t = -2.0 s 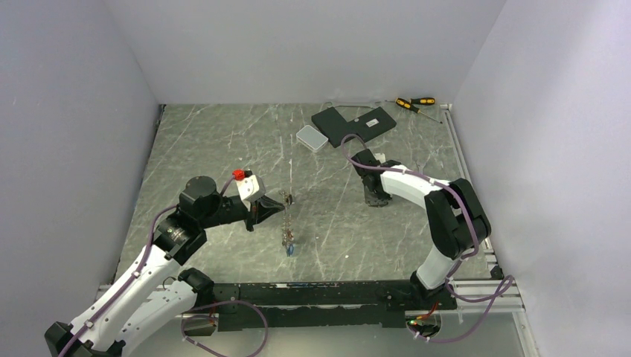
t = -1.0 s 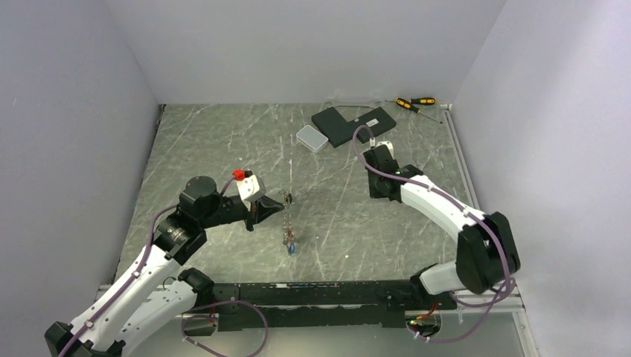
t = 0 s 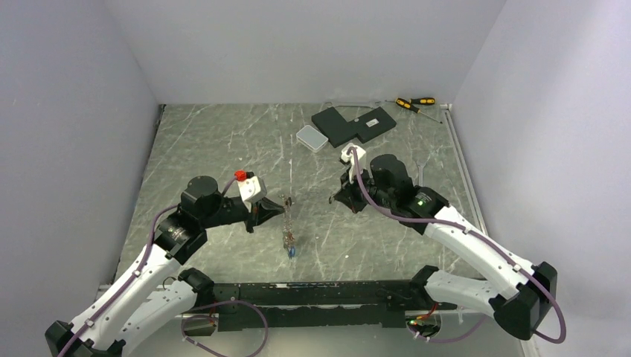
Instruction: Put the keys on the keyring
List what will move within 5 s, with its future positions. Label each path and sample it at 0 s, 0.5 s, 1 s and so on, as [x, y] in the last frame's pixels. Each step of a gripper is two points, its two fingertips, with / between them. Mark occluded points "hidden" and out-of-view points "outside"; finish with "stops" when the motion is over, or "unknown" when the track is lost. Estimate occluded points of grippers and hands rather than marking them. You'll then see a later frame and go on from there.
small dark key: [331, 199] [321, 208] [311, 216] [303, 216] [298, 213] [295, 211] stops
robot's right gripper: [336, 196]/[336, 196] [325, 208]/[325, 208] [312, 214]/[312, 214] [305, 213]/[305, 213] [300, 213]/[300, 213] [294, 210]/[294, 209] [294, 207]/[294, 207] [295, 205]/[295, 204] [296, 203]/[296, 203] [296, 203]/[296, 203] [294, 207]/[299, 196]

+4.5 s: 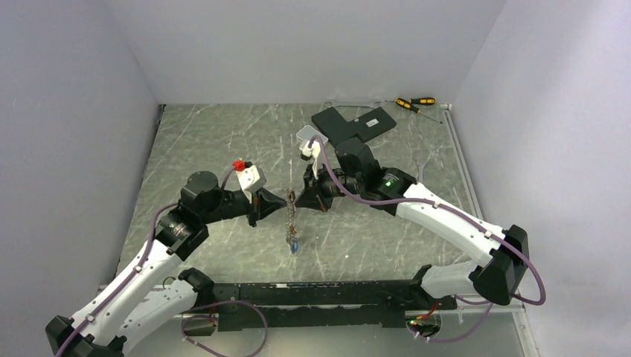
small dark key: [293, 207] [292, 209] [291, 211] [292, 214] [293, 217] [294, 216] [293, 216] [293, 217] [294, 218] [299, 219] [306, 221]
robot's left gripper: [286, 203]/[286, 203] [286, 203]/[286, 203] [286, 204]/[286, 204] [288, 210]/[288, 210] [288, 211]/[288, 211] [288, 209]/[288, 209] [287, 208]/[287, 208] [287, 208]/[287, 208] [287, 208]/[287, 208] [287, 205]/[289, 214] [289, 204]/[292, 217]
robot's right gripper: [296, 203]/[296, 203] [294, 206]/[299, 195] [301, 212]/[305, 198] [295, 214]/[296, 200] [293, 217]/[293, 207] [291, 214]/[291, 208] [289, 212]/[289, 206] [290, 213]/[290, 207] [290, 210]/[290, 209] [299, 214]/[299, 213] [305, 210]/[305, 210]

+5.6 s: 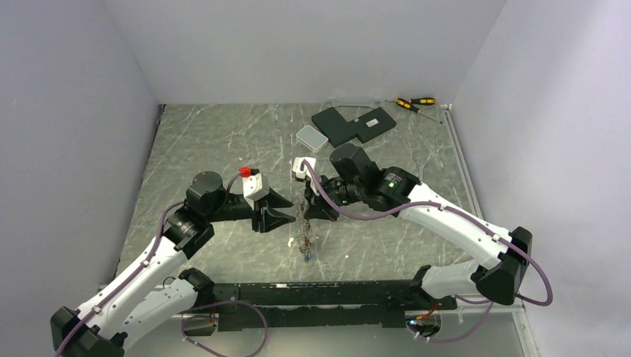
robot's left gripper: [293, 205]/[295, 218] [293, 205]/[295, 219] [294, 207]/[295, 215] [295, 207]/[297, 217] [294, 207]/[295, 224] [296, 214]/[297, 221] [297, 218]/[297, 219] [293, 216]/[293, 216] stops

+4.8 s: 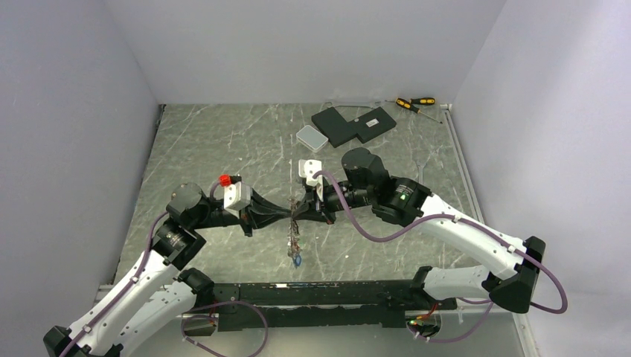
robot's right gripper: [293, 216]/[293, 216] [302, 215]/[302, 215] [306, 216]/[306, 216] [304, 216]/[304, 216] [302, 215]/[302, 215] [301, 220]/[301, 208] [300, 219]/[302, 203] [294, 213]/[295, 201] [296, 209]/[297, 200] [293, 212]/[293, 205] [291, 209]/[291, 205]

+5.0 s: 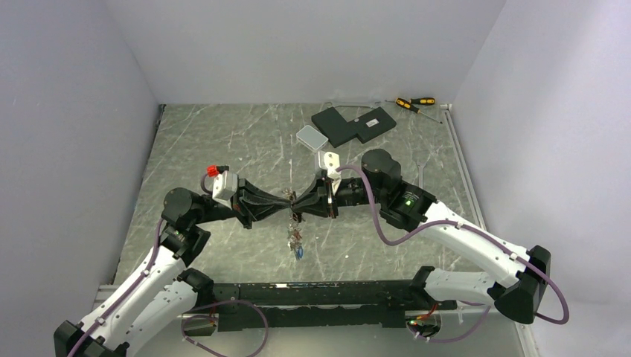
large keyring with keys and blue tag: [295, 228] [296, 230] [310, 219] [303, 227] [297, 233] [301, 237] [296, 242] [294, 240] [297, 239] [293, 239] [289, 237]
small dark key: [298, 216] [299, 219] [317, 212] [318, 219] [312, 226] [310, 229] [309, 230] [303, 228] [300, 216] [298, 222] [295, 225]
robot's left gripper: [290, 202]/[290, 202] [289, 199]/[290, 208] [283, 189]/[288, 212] [290, 195]/[292, 209] [293, 204]/[293, 214] [297, 214]/[297, 221] [298, 218]/[298, 221] [296, 220]/[296, 220] [293, 218]/[293, 218] stops
robot's right gripper: [291, 209]/[291, 205] [291, 208]/[291, 208] [310, 200]/[310, 199] [309, 210]/[309, 209] [304, 218]/[304, 218] [300, 218]/[300, 217] [300, 221]/[300, 220] [299, 221]/[299, 219] [306, 221]/[306, 200] [296, 220]/[297, 206] [296, 217]/[296, 208]

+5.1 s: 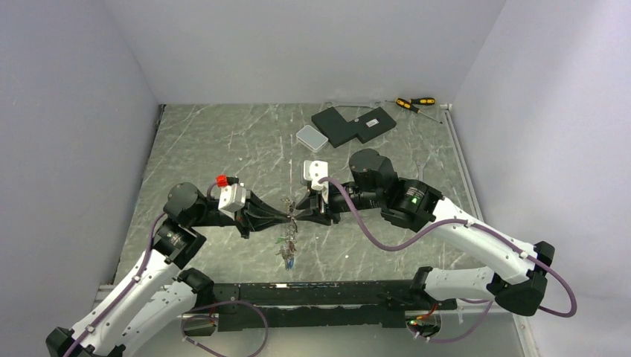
small dark key: [295, 225] [294, 226] [293, 226] [293, 221] [296, 210] [294, 219] [295, 227] [298, 226] stops
robot's left gripper: [290, 218]/[290, 218] [290, 218]/[290, 218] [289, 217]/[289, 217] [289, 217]/[289, 217] [289, 216]/[289, 216] [289, 215]/[289, 215] [289, 215]/[289, 215] [289, 205]/[289, 225] [292, 207]/[293, 220] [295, 209]/[295, 217] [296, 214]/[296, 216]
robot's right gripper: [295, 217]/[296, 208] [295, 219]/[295, 215] [295, 219]/[295, 218] [295, 221]/[295, 220] [300, 225]/[300, 212] [292, 222]/[292, 211] [289, 218]/[289, 217] [299, 211]/[299, 211] [305, 218]/[305, 218] [301, 220]/[301, 220] [300, 219]/[300, 219]

